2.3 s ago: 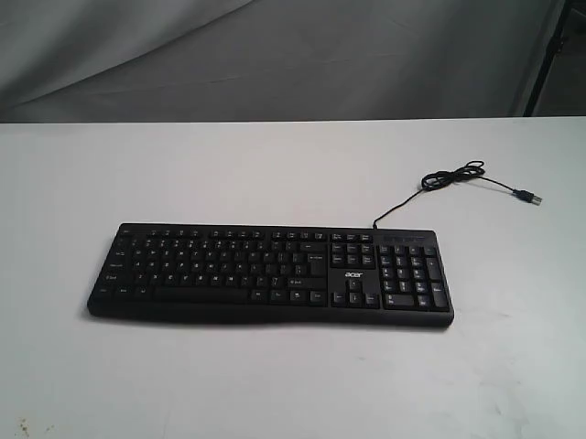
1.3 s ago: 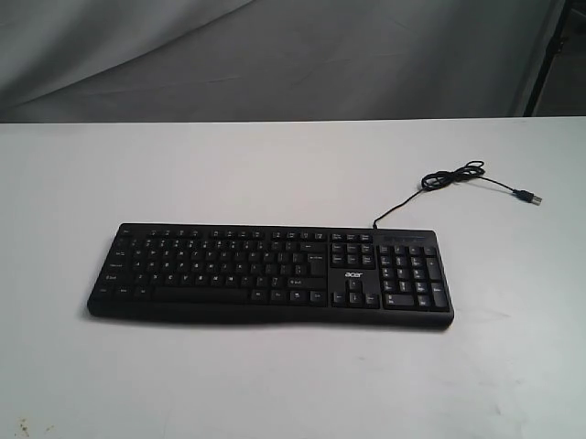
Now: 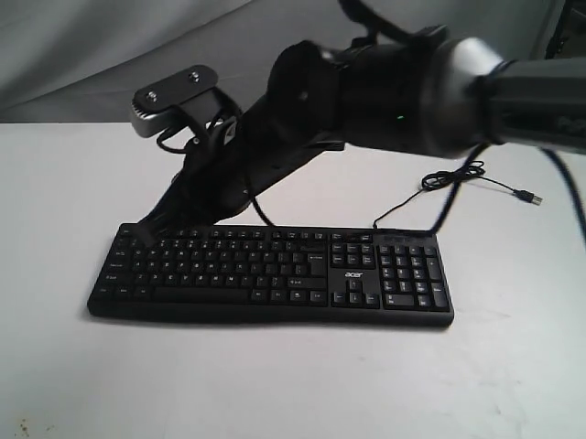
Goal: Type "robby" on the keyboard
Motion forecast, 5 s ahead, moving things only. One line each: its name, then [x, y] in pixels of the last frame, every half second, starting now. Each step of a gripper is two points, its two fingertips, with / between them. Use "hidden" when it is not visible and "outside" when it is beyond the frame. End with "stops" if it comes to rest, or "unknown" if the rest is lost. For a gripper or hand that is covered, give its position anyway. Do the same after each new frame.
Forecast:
robot's right gripper: [178, 210]/[178, 210] [166, 220]/[166, 220] [164, 228]/[164, 228] [174, 238]/[174, 238] [177, 243]/[177, 243] [176, 240]/[176, 240] [221, 219]/[221, 219] [245, 236]/[245, 236] [248, 244]/[248, 244] stops

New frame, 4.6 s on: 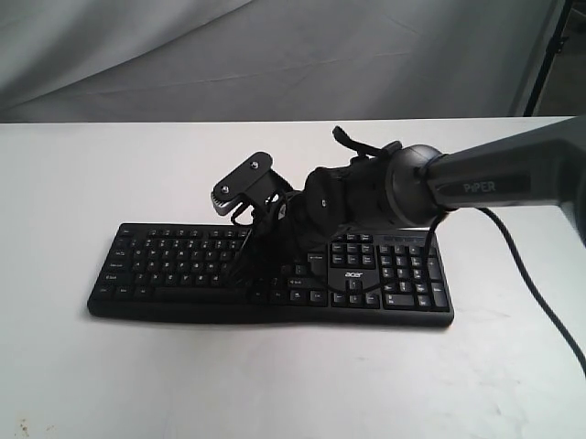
robot's right gripper: [251, 247]/[251, 247] [249, 237]/[249, 237] [193, 263]/[193, 263] [191, 263]/[191, 263] [195, 272]/[195, 272] [196, 272]/[196, 272] [188, 212]/[188, 212] [204, 232]/[204, 232] [205, 235]/[205, 235] [207, 241]/[207, 241] [208, 244]/[208, 244]

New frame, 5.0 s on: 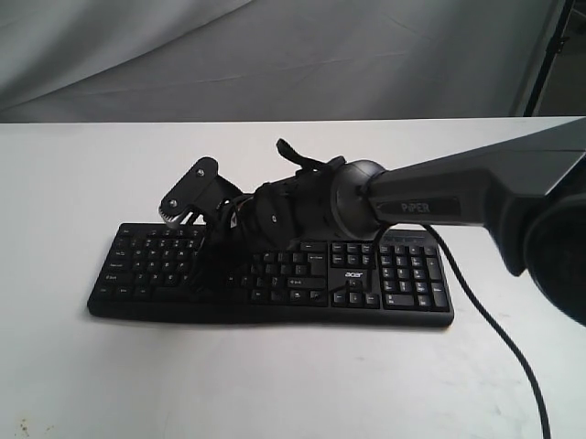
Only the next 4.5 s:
robot's right gripper: [208, 244]/[208, 244] [205, 247]/[205, 247] [263, 156]/[263, 156] [373, 172]/[373, 172] [564, 146]/[564, 146] outside outside outside stops

